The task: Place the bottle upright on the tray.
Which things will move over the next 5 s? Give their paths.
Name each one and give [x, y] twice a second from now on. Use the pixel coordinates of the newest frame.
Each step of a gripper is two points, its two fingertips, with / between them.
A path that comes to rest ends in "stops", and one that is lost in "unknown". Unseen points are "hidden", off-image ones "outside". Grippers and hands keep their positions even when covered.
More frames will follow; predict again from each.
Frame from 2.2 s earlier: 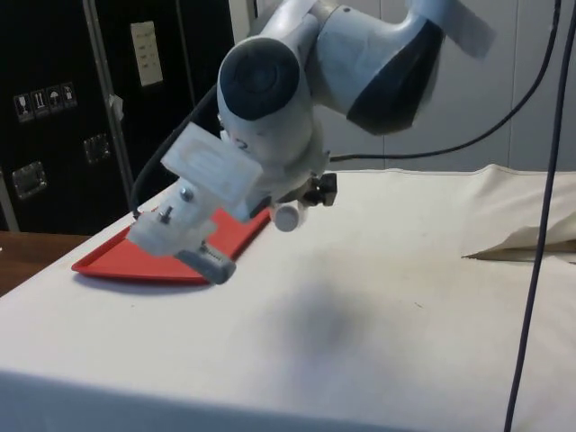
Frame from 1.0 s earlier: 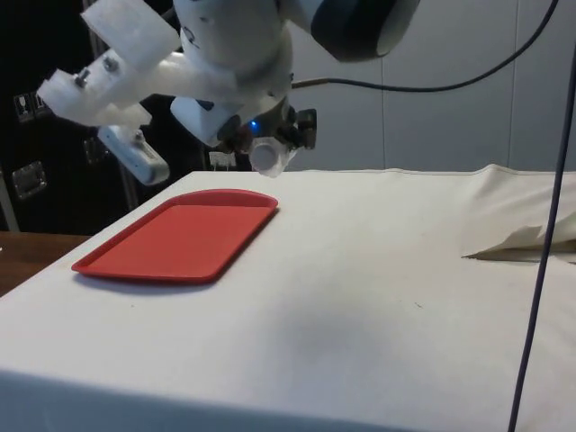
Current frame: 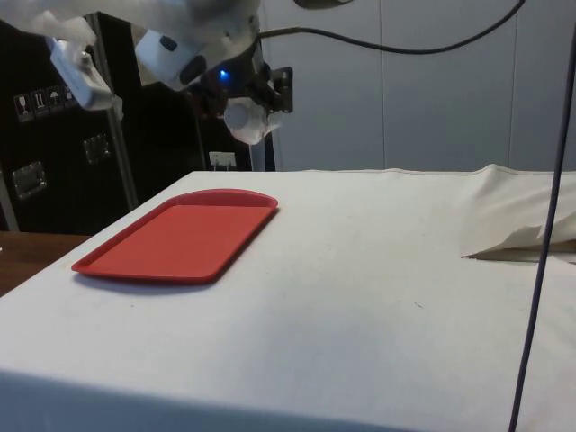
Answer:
clear plastic bottle with white cap: [253, 119] [243, 107] [235, 95] [232, 84] [231, 74] [232, 68] [233, 61] [233, 54] [230, 52] [221, 54] [209, 60]
black two-finger gripper: [266, 125]/[239, 122] [256, 114]/[229, 111] [247, 103]/[220, 100] [244, 93]/[217, 89] [242, 83]/[216, 80] [241, 77]/[216, 73] [241, 71]/[215, 67] [238, 63]/[213, 59] [231, 56]/[209, 55] [220, 53]/[201, 53] [205, 55]/[188, 57]

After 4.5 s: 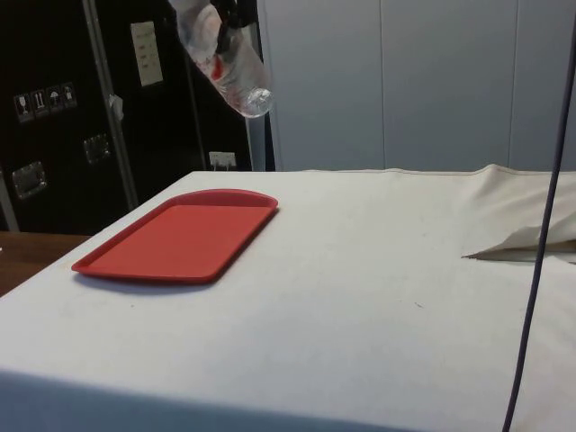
clear plastic bottle with white cap: [221, 54] [209, 60] [193, 68] [175, 77] [157, 85] [156, 99] [156, 112] [156, 125] [156, 139] [159, 150] [171, 154]
black two-finger gripper: [220, 53]/[201, 53] [205, 55]/[188, 57] [187, 60]/[174, 63] [168, 66]/[159, 70] [148, 72]/[143, 77] [148, 88]/[144, 91] [147, 104]/[144, 105] [148, 117]/[146, 118] [149, 131]/[148, 130] [153, 143]/[152, 141] [165, 147]/[164, 145]

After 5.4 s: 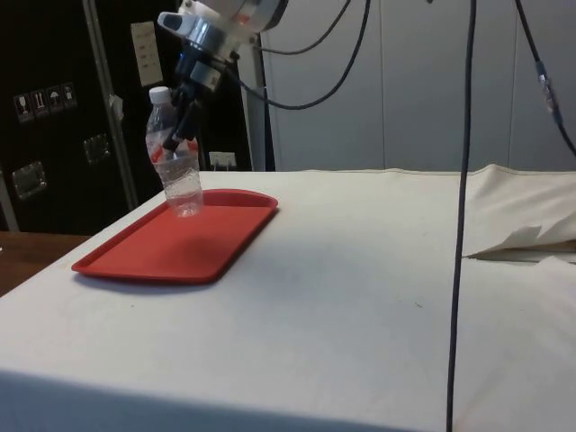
clear plastic bottle with white cap: [175, 156] [172, 164] [169, 169] [169, 172] [170, 173] [171, 174] [172, 177] [175, 178] stops
black two-finger gripper: [168, 149]/[167, 148] [166, 157]/[166, 154] [162, 162]/[163, 159] [162, 165]/[164, 161] [164, 165]/[165, 161] [165, 166]/[166, 163] [165, 168]/[167, 164] [168, 169]/[170, 166] stops

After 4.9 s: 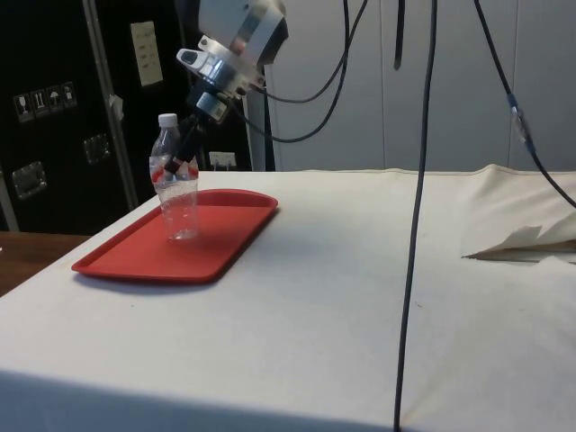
clear plastic bottle with white cap: [176, 180] [173, 181] [172, 181] [171, 180] [168, 181] stops
black two-finger gripper: [169, 171]/[170, 167] [167, 173]/[168, 169] [166, 173]/[167, 169] [164, 173]/[165, 169] [162, 174]/[163, 171] [160, 176]/[161, 172] [158, 178]/[159, 174] [159, 178]/[159, 174] [161, 179]/[159, 174] [162, 180]/[159, 172] [167, 182]/[157, 166]

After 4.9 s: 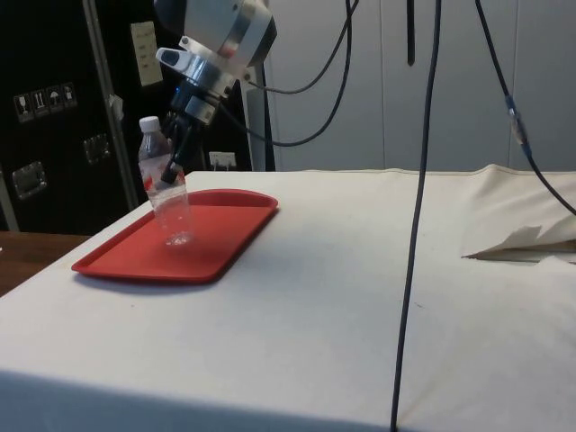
black two-finger gripper: [167, 182]/[157, 166] [170, 182]/[160, 166] [180, 182]/[168, 166] [194, 180]/[180, 164] [203, 176]/[189, 162] [211, 171]/[196, 158] [220, 166]/[206, 154] [220, 141]/[205, 133] [220, 115]/[204, 112] [215, 91]/[198, 92] [212, 73]/[194, 75]

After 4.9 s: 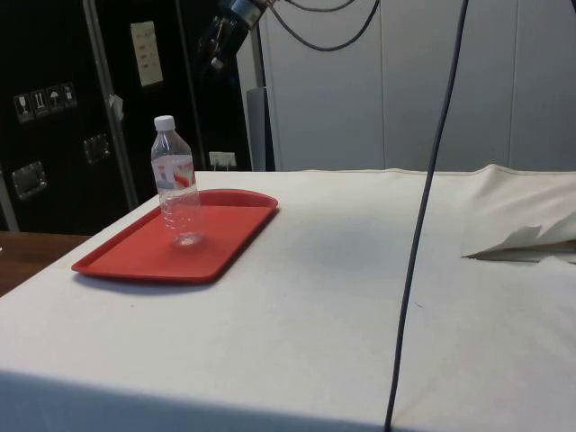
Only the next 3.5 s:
black two-finger gripper: [212, 76]/[194, 77] [212, 61]/[193, 63] [208, 52]/[187, 53] [206, 50]/[183, 49] [206, 55]/[181, 50] [207, 63]/[179, 54] [209, 72]/[178, 59] [211, 77]/[177, 63]

